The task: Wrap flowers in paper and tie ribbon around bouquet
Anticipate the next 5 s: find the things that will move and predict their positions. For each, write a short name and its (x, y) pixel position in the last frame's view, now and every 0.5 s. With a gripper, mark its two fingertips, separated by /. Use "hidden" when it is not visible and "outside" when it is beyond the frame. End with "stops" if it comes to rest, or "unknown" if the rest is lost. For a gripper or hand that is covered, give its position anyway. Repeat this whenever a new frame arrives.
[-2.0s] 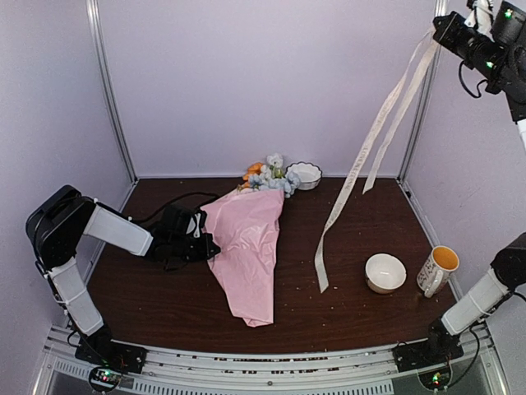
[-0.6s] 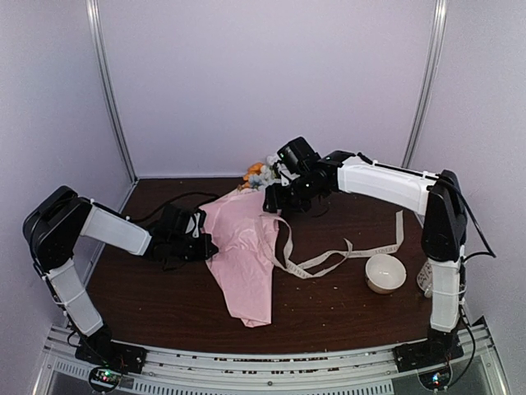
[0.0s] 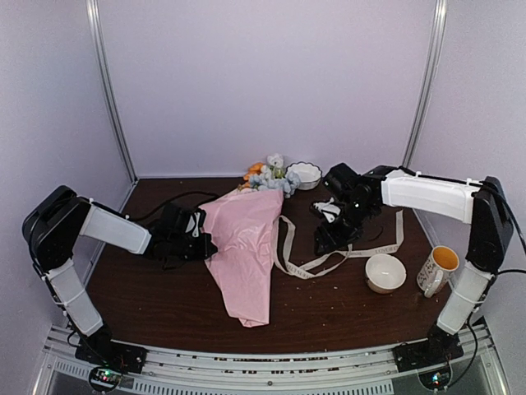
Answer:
cream printed ribbon: (334, 253) (343, 230) (353, 206) (402, 196) (351, 244) (301, 286) stops
robot's left gripper: (215, 250)/(215, 250) (215, 250)/(215, 250) (215, 250)/(215, 250) (215, 249)/(215, 249) (215, 249)/(215, 249) (215, 249)/(215, 249) (215, 249)/(215, 249) (215, 250)/(215, 250) (210, 249)/(216, 248) (267, 256)/(279, 274) (299, 311)/(300, 337)
robot's right gripper: (317, 253)/(333, 247) (307, 286)/(315, 281) (313, 240)/(313, 240) (429, 87)/(429, 87) (280, 244)/(280, 244) (273, 280)/(289, 271) (259, 250)/(281, 256) (248, 254)/(259, 261) (252, 257)/(254, 258) stops

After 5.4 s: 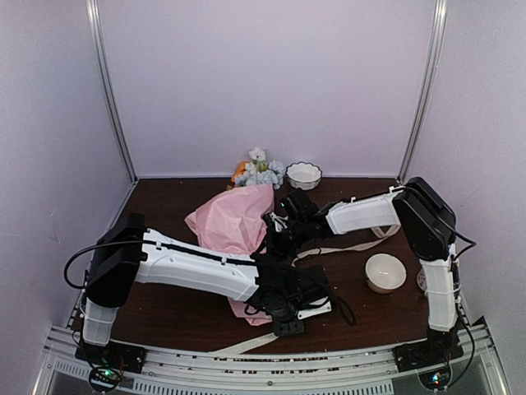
flower bouquet in pink paper: (240, 232) (242, 231) (248, 228) (255, 230) (254, 235) (255, 236) (256, 238) stops
cream printed ribbon: (301, 284) (305, 280) (293, 275) (280, 272) (265, 267) (286, 266) (294, 267) (294, 267) (290, 266) (262, 258) (243, 253)
robot's left gripper: (293, 315)/(295, 330) (250, 330)/(250, 330) (217, 312)/(217, 312) (170, 263)/(170, 263) (135, 181)/(136, 181) (249, 210)/(249, 210) (252, 236)/(252, 236) (253, 237)/(253, 237) (253, 237)/(253, 237) (253, 237)/(253, 237) (244, 235)/(244, 235)
robot's right gripper: (257, 257)/(258, 257) (258, 254)/(260, 255) (264, 244)/(266, 246) (270, 251)/(271, 252) (269, 258)/(271, 259) (268, 260)/(270, 261) (268, 260)/(273, 262) (321, 213)/(337, 219) (358, 245)/(369, 245) (306, 187)/(306, 187) (251, 231)/(251, 231)

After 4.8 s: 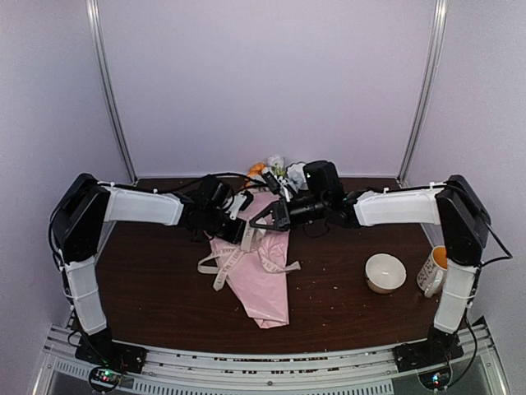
robot's left gripper: (247, 236)/(247, 236) (232, 238)/(232, 238) (226, 224)/(226, 224) (248, 220)/(248, 220) (240, 214)/(240, 214) (244, 225)/(244, 225) (241, 226)/(241, 226) stops
robot's right gripper: (251, 224)/(251, 224) (248, 218)/(248, 218) (238, 224)/(238, 224) (233, 226)/(236, 228) (239, 216)/(246, 223) (242, 212)/(251, 219) (243, 215)/(252, 223) (254, 217)/(271, 221) (272, 213)/(291, 212) (268, 215)/(279, 214) (273, 220)/(286, 217)

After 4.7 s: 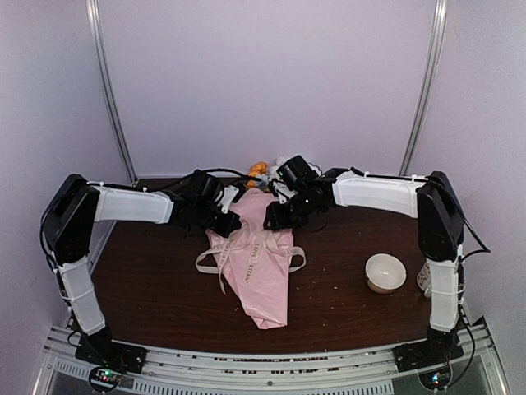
robot's left gripper: (240, 226)/(240, 226) (239, 226)/(239, 226) (238, 227)/(238, 227) (238, 227)/(238, 227) (238, 227)/(238, 227) (238, 227)/(238, 227) (237, 227)/(237, 227) (237, 227)/(237, 227) (238, 227)/(238, 227) (235, 225)/(239, 226) (241, 202)/(248, 204)
robot's right gripper: (266, 226)/(279, 225) (273, 220)/(280, 218) (248, 226)/(248, 226) (254, 219)/(262, 219) (249, 209)/(264, 207) (267, 208)/(281, 207) (267, 226)/(279, 223) (243, 215)/(251, 214) (239, 225)/(250, 224) (243, 232)/(243, 232) (244, 244)/(244, 244)

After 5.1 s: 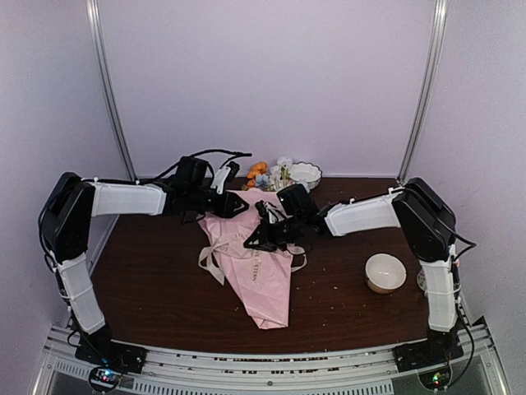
cream printed ribbon: (247, 254) (247, 251) (247, 254) (247, 255) (247, 257) (247, 256) (245, 249) (244, 242) (245, 242) (245, 245) (245, 248)
robot's left gripper: (241, 205)/(248, 207) (235, 221)/(242, 223) (236, 222)/(242, 224) (245, 221)/(255, 227) (251, 218)/(260, 226) (256, 225)/(257, 226) (233, 245)/(233, 245) (219, 247)/(219, 247) (214, 240)/(214, 240) (199, 230)/(213, 243) (250, 238)/(253, 260)
robot's right gripper: (246, 245)/(246, 245) (248, 235)/(248, 235) (269, 252)/(269, 252) (270, 255)/(270, 255) (270, 255)/(270, 255) (270, 254)/(270, 254) (275, 207)/(275, 207) (285, 188)/(285, 188) (285, 224)/(285, 224) (282, 230)/(282, 230) (282, 232)/(282, 232)

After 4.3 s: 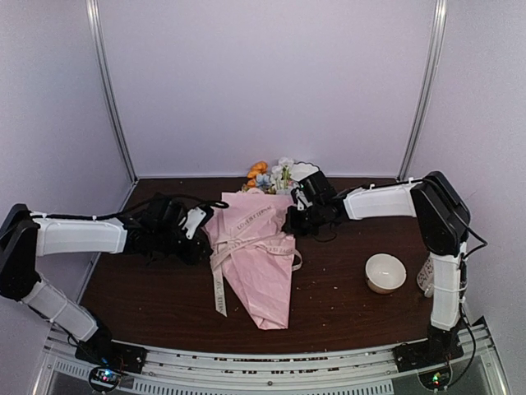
robot's left gripper: (199, 243)/(211, 252) (247, 229)/(253, 252) (254, 242)/(255, 243) (255, 229)/(255, 230) (255, 232)/(255, 232) (255, 224)/(255, 225) (247, 222)/(248, 222) stops
robot's right gripper: (283, 230)/(283, 230) (282, 231)/(282, 231) (277, 235)/(277, 235) (269, 253)/(269, 253) (268, 250)/(269, 250) (246, 247)/(246, 247) (254, 268)/(257, 268) (280, 255)/(288, 256) (289, 243)/(297, 243) (268, 261)/(275, 258) (266, 259)/(276, 256)

